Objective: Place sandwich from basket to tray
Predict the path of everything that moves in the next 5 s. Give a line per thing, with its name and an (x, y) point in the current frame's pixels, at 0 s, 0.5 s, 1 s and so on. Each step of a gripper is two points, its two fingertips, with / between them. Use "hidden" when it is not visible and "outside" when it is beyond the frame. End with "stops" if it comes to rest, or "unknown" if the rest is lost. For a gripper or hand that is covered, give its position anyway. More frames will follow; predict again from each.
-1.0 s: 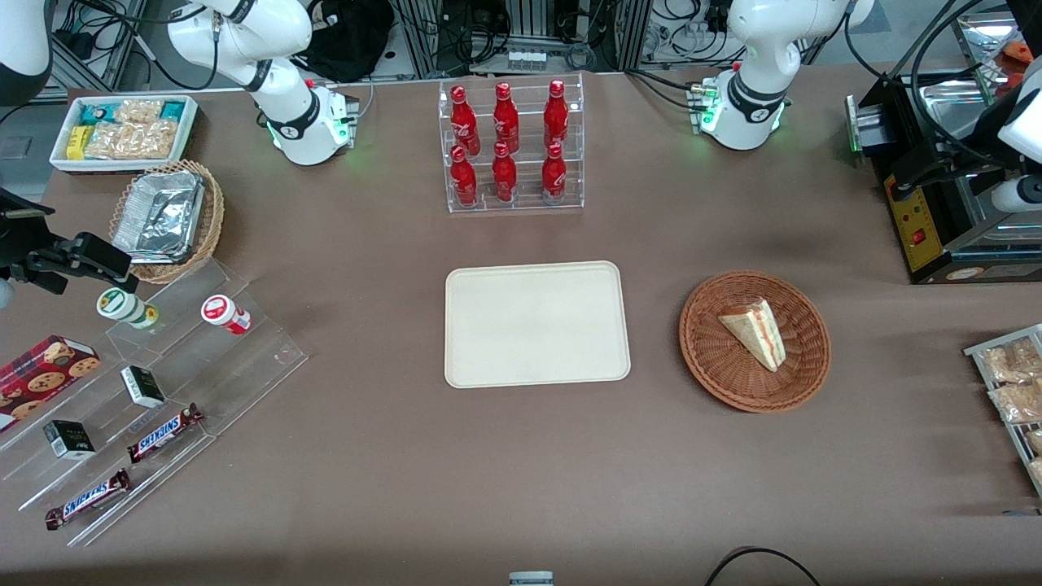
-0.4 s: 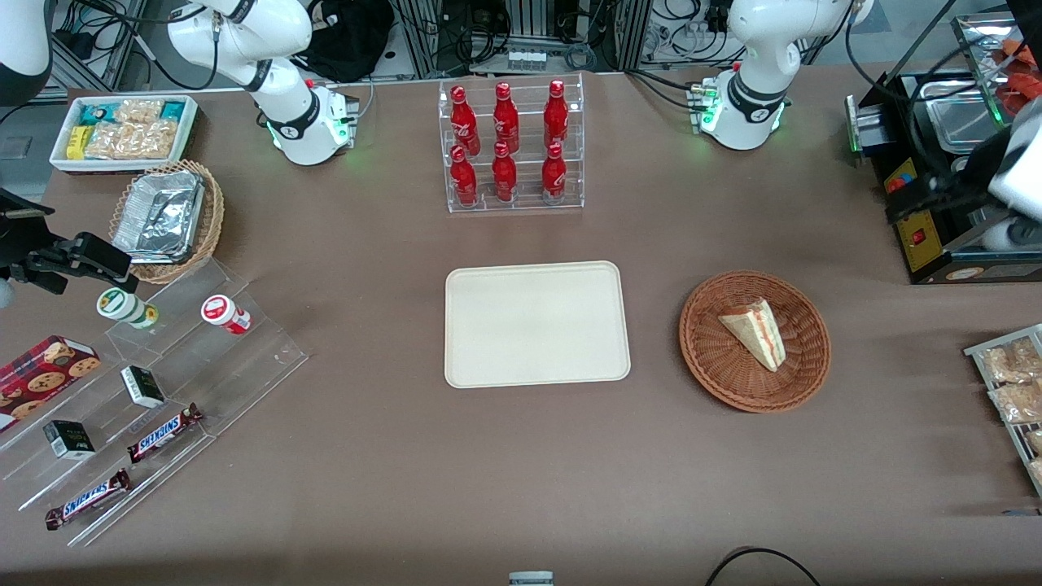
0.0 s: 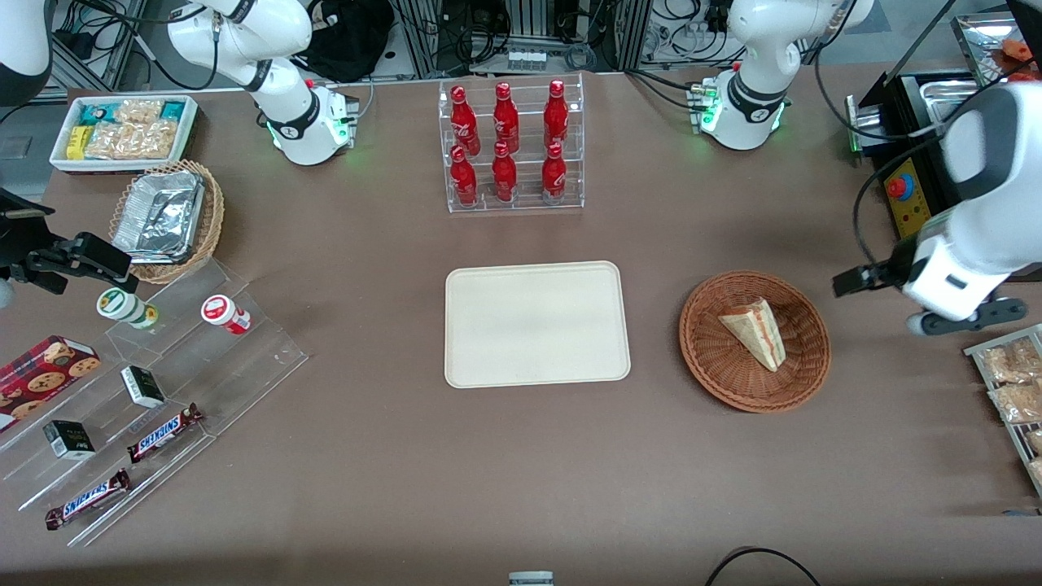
triangular sandwich: (754, 332) (754, 332) (754, 332) (754, 332) (754, 332) (763, 335) (737, 325) (631, 322) (558, 319) (534, 312) (532, 309)
gripper: (840, 290)/(896, 279) (789, 321)/(825, 294) (753, 310)/(788, 284) (745, 320)/(778, 294) (739, 331)/(767, 308) (754, 327)/(764, 318) (732, 308)/(745, 300) (623, 292)/(632, 290) (553, 294)/(560, 294) (532, 292)/(541, 292) (518, 298)/(551, 296)

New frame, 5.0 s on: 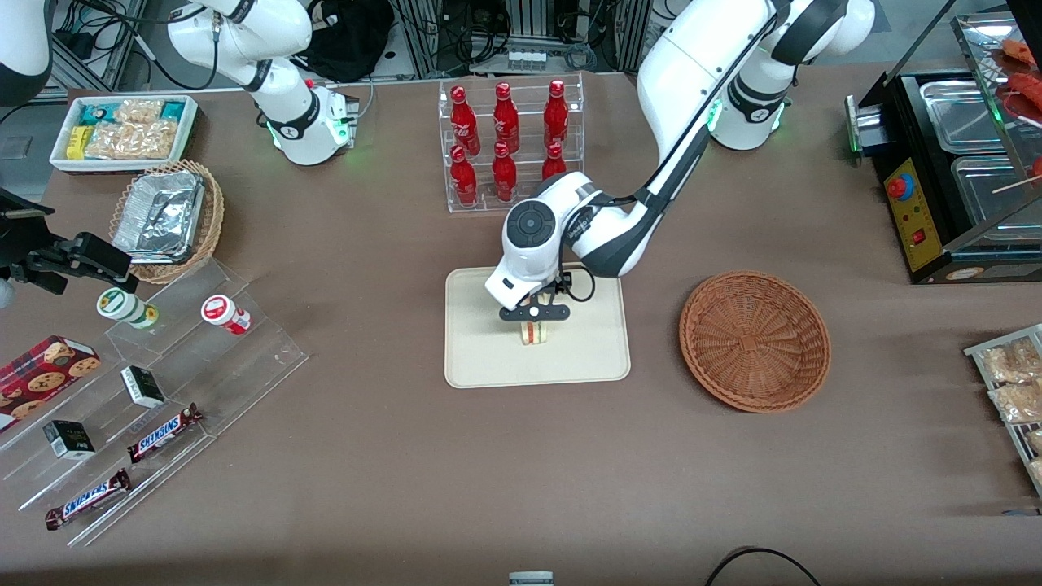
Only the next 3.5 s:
gripper: (518, 298)/(551, 296) (538, 275)/(587, 269) (680, 250)/(737, 230) (830, 216)/(893, 198) (872, 198)/(938, 183) (916, 187)/(987, 178) (899, 193)/(972, 186) (912, 214)/(985, 204)

